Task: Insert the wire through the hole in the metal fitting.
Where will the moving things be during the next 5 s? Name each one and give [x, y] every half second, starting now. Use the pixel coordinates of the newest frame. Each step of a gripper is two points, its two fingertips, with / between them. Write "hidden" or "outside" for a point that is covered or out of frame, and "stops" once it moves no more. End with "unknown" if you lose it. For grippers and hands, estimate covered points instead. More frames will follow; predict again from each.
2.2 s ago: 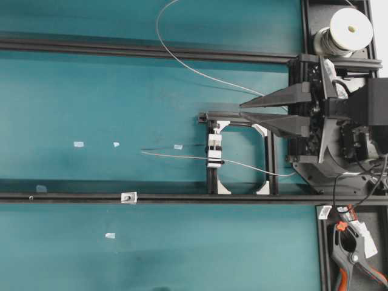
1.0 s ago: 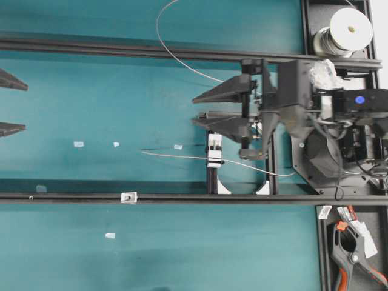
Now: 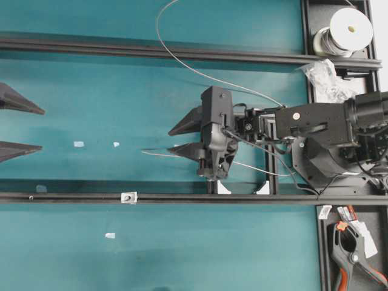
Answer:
robot's left gripper: [47, 111]/[44, 151] [49, 115]/[47, 154] [50, 115]/[48, 154] [52, 115]/[50, 154] [52, 115]/[50, 154] [52, 115]/[50, 154] [52, 113]/[50, 152] [52, 112]/[50, 152] [49, 110]/[46, 151] [47, 127]/[40, 169] [50, 139]/[42, 180]
robot's right gripper: [171, 153]/[174, 131] [164, 160]/[168, 140] [163, 162]/[167, 142] [166, 162]/[169, 147] [167, 155]/[167, 154] [162, 154]/[162, 154] [163, 149]/[163, 148] [167, 144]/[167, 144] [168, 145]/[168, 144] [177, 170]/[177, 169] [185, 187]/[185, 186]

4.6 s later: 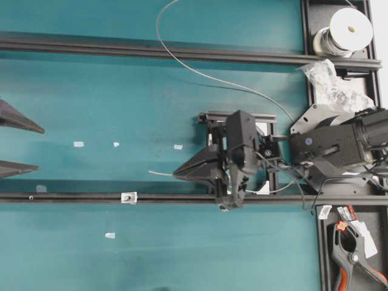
robot's left gripper: [47, 129]/[40, 171] [51, 141]/[42, 182] [53, 160]/[42, 199] [70, 171]/[60, 209] [70, 171]/[60, 209] [73, 172]/[62, 210] [72, 174]/[61, 211] [75, 176]/[64, 214] stops
robot's right gripper: [179, 175]/[179, 174] [189, 187]/[189, 186] [186, 196]/[186, 196] [185, 198]/[185, 197] [184, 199]/[185, 198] [184, 199]/[185, 198] [183, 200]/[183, 199] [179, 202]/[179, 201] [174, 201]/[174, 200] [170, 198]/[170, 198] [167, 201]/[168, 200]

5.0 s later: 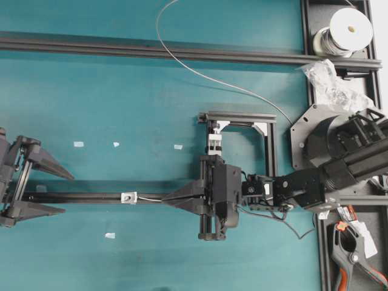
robot's left gripper: [75, 177]/[65, 214] [75, 176]/[65, 214] [77, 177]/[66, 214] [78, 178]/[67, 215] [78, 178]/[67, 215] [78, 178]/[67, 215] [78, 178]/[68, 216] [82, 179]/[72, 217] [91, 180]/[81, 218] [106, 174]/[98, 211] [120, 171]/[115, 205]
robot's right gripper: [168, 201]/[168, 200] [165, 197]/[165, 196] [166, 198]/[166, 198] [167, 203]/[167, 202] [164, 201]/[164, 200] [162, 198]/[162, 197] [157, 199]/[157, 198] [149, 199]/[150, 198] [146, 200]/[146, 199] stops

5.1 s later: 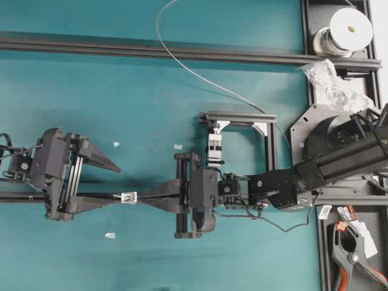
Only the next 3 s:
thin grey wire: [233, 93] [233, 93] [233, 93] [233, 93] [231, 95] [228, 94] [226, 92]
robot's left gripper: [121, 173]/[117, 202] [122, 183]/[120, 192] [120, 193]/[120, 193] [120, 193]/[120, 194] [120, 194]/[120, 195] [96, 194]/[96, 194] [70, 195]/[70, 196]
robot's right gripper: [143, 200]/[143, 199] [143, 200]/[143, 199] [143, 200]/[143, 199] [143, 200]/[143, 199] [141, 219]/[143, 182] [146, 219]/[147, 182] [148, 218]/[149, 181]

